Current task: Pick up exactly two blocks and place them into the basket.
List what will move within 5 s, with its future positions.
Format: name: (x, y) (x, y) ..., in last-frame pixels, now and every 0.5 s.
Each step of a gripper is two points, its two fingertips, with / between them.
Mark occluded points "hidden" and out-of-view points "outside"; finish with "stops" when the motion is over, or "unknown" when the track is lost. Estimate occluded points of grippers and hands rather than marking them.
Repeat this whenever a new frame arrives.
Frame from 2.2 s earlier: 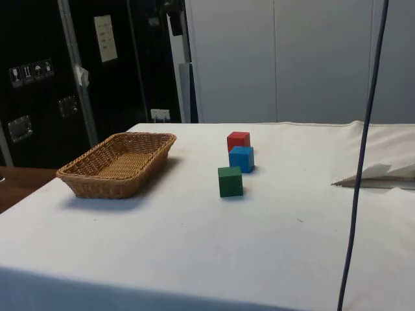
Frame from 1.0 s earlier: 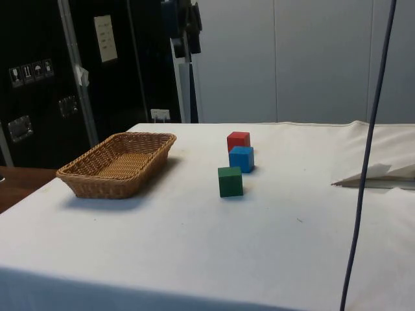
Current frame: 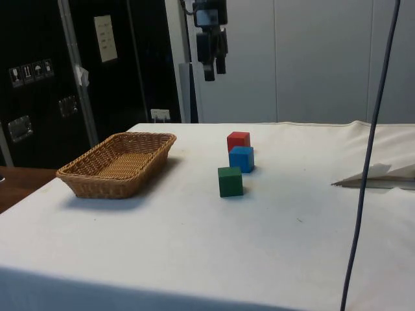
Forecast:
red block: (239, 143) (239, 143) (239, 143) (239, 143) (239, 143) (239, 143) (239, 143) (240, 143) (241, 138) (241, 125) (231, 119)
black robot gripper: (209, 80)/(221, 73) (220, 93)/(231, 84) (227, 108)/(238, 96) (228, 118)/(240, 106) (230, 129)/(241, 115) (231, 140)/(243, 125) (232, 150)/(245, 135) (233, 149)/(243, 139) (233, 144)/(244, 134) (234, 131)/(244, 122) (224, 124)/(235, 115)

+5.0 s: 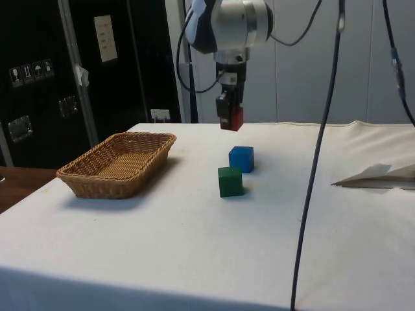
red block: (231, 119) (219, 115) (202, 108) (185, 101) (164, 97) (151, 105) (134, 117) (121, 136) (113, 155) (113, 167) (113, 167)
black robot gripper: (224, 124)/(235, 115) (211, 120)/(222, 111) (195, 113)/(207, 104) (179, 106)/(191, 97) (156, 100)/(169, 93) (143, 110)/(156, 101) (125, 123)/(139, 113) (111, 142)/(126, 132) (102, 162)/(117, 148) (98, 173)/(116, 154) (97, 164)/(117, 145)

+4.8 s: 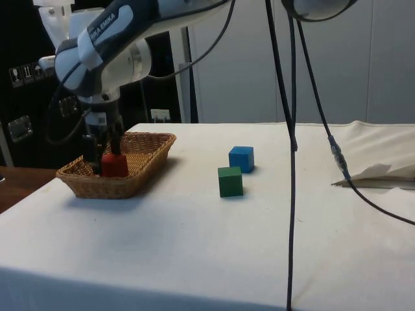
black robot gripper: (97, 173)/(117, 153) (97, 150)/(118, 133) (102, 120)/(122, 107) (110, 102)/(129, 91) (124, 100)/(140, 89) (145, 101)/(158, 90) (161, 106)/(172, 95) (172, 109)/(182, 98) (177, 110)/(186, 98) (179, 112)/(188, 100) (191, 119)/(199, 106)

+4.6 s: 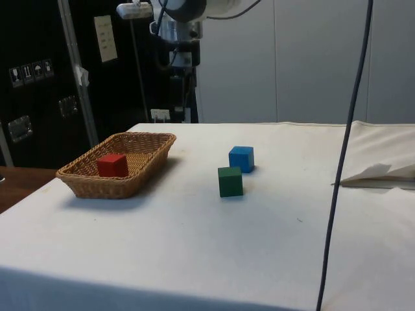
black robot gripper: (180, 112)/(188, 100) (194, 120)/(202, 107) (207, 129)/(215, 114) (219, 137)/(226, 123) (236, 146)/(243, 131) (238, 149)/(246, 134) (239, 153)/(247, 137) (237, 160)/(245, 144) (235, 167)/(244, 150) (235, 166)/(243, 152) (237, 162)/(242, 151)

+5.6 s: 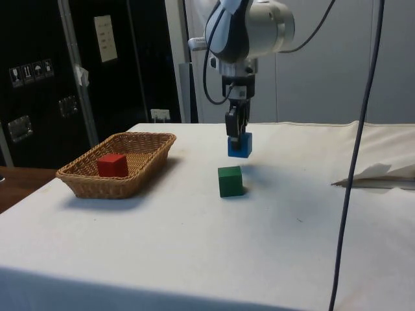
blue block: (240, 144) (235, 139) (232, 134) (227, 133) (213, 127) (201, 120) (184, 111) (167, 106) (153, 114) (139, 128) (138, 144)
black robot gripper: (236, 149)/(242, 139) (231, 143)/(238, 133) (228, 137)/(235, 128) (222, 136)/(230, 127) (208, 131)/(217, 122) (196, 124)/(205, 115) (179, 114)/(188, 106) (162, 109)/(171, 101) (148, 118)/(157, 108) (133, 132)/(143, 122) (132, 148)/(143, 137)

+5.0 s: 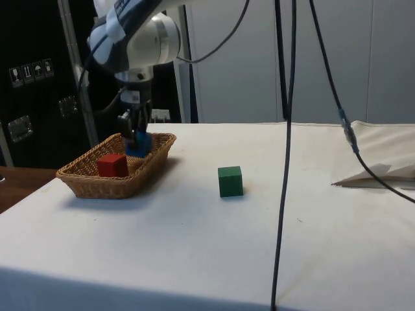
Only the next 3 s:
blue block: (138, 144) (139, 151) (137, 154) stops
black robot gripper: (132, 148)/(143, 137) (132, 153)/(143, 139) (128, 152)/(145, 135) (128, 130)/(147, 116) (127, 110)/(147, 98) (124, 101)/(146, 91) (123, 98)/(145, 88)

